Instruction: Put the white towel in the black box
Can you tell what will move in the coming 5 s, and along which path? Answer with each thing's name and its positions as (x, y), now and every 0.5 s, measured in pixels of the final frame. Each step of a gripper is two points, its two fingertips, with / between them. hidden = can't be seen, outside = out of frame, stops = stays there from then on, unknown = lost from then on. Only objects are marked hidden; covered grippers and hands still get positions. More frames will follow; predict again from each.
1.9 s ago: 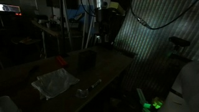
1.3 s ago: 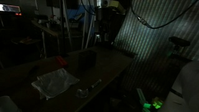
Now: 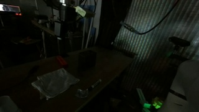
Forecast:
white towel: (55, 83) (55, 83) (55, 83) (56, 83) (56, 83) (56, 84) (56, 84) (60, 73) (76, 55) (85, 50) (86, 53)
robot gripper: (60, 49)/(72, 46) (52, 59)/(63, 55) (46, 70)/(55, 64) (47, 81)/(56, 74) (48, 85)/(53, 80) (46, 84)/(49, 82) (44, 82)/(47, 80) (50, 67)/(52, 66) (69, 49)/(71, 49) (81, 45)/(83, 44) (83, 51)/(85, 50)

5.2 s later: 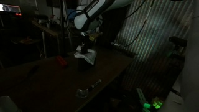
white towel: (86, 55) (85, 56) (83, 57) (83, 57) (83, 57) (83, 57) (83, 57) (83, 57) (83, 58) (82, 62) (83, 62)
black box: (87, 60) (86, 61) (84, 63) stops
robot gripper: (84, 54)/(86, 54) (83, 55)/(85, 54) (81, 56)/(83, 55) (79, 56)/(85, 54) (79, 52)/(87, 51) (82, 50)/(85, 49) (82, 50)/(84, 50) (82, 53)/(84, 52) (81, 57)/(83, 57) (81, 66)/(83, 65) (82, 65)/(84, 64)

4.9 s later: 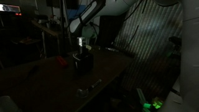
white towel: (82, 62) (84, 61) (84, 61) (84, 61) (84, 61) (84, 61) (84, 61) (84, 61) (84, 61) (85, 60) (86, 60)
black box: (83, 63) (85, 63) (85, 63) (85, 63) (85, 63) (85, 63) (85, 63) (85, 63) (85, 62) (86, 62) (87, 61)
robot gripper: (81, 66)/(83, 65) (82, 60)/(84, 59) (83, 52)/(85, 51) (79, 51)/(81, 50) (78, 53)/(80, 52) (77, 55)/(79, 55) (77, 57)/(79, 56) (78, 57)/(80, 56) (79, 56)/(81, 56) (80, 56)/(82, 55) (81, 55)/(83, 55)

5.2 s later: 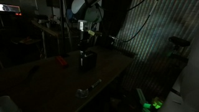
white towel: (87, 60) (88, 59) (89, 59) (90, 59) (90, 59) (91, 58) (91, 58) (91, 59) (92, 59) stops
black box: (88, 61) (89, 60) (89, 60) (90, 60) (91, 59) (92, 59) (92, 59) (92, 59) (92, 59) stops
robot gripper: (82, 55)/(84, 54) (83, 54)/(86, 54) (84, 54)/(86, 54) (85, 54)/(87, 53) (86, 54)/(88, 53) (87, 54)/(89, 53) (87, 55)/(90, 54) (88, 57)/(90, 56) (88, 58)/(90, 58) (89, 57)/(91, 57) (90, 57)/(92, 56)

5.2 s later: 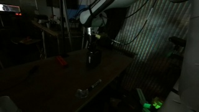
white towel: (94, 59) (94, 59) (94, 59) (91, 60) (90, 61) stops
black box: (94, 58) (94, 59) (94, 59) (92, 60) (90, 61) stops
robot gripper: (90, 56)/(92, 56) (90, 57)/(92, 57) (90, 58)/(92, 58) (88, 60)/(90, 59) (87, 60)/(89, 59) (87, 56)/(89, 56) (86, 51)/(89, 51) (84, 51)/(90, 49) (84, 53)/(90, 50) (85, 53)/(89, 51) (88, 51)/(90, 50)

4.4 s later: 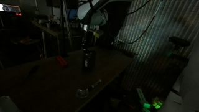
robot gripper: (84, 53)/(88, 52) (88, 51)/(90, 51) (88, 52)/(90, 52) (88, 54)/(90, 53) (88, 55)/(90, 55) (87, 59)/(89, 59) (86, 64)/(88, 63) (85, 63)/(87, 63) (85, 57)/(87, 56) (83, 50)/(85, 49) (80, 49)/(83, 49)

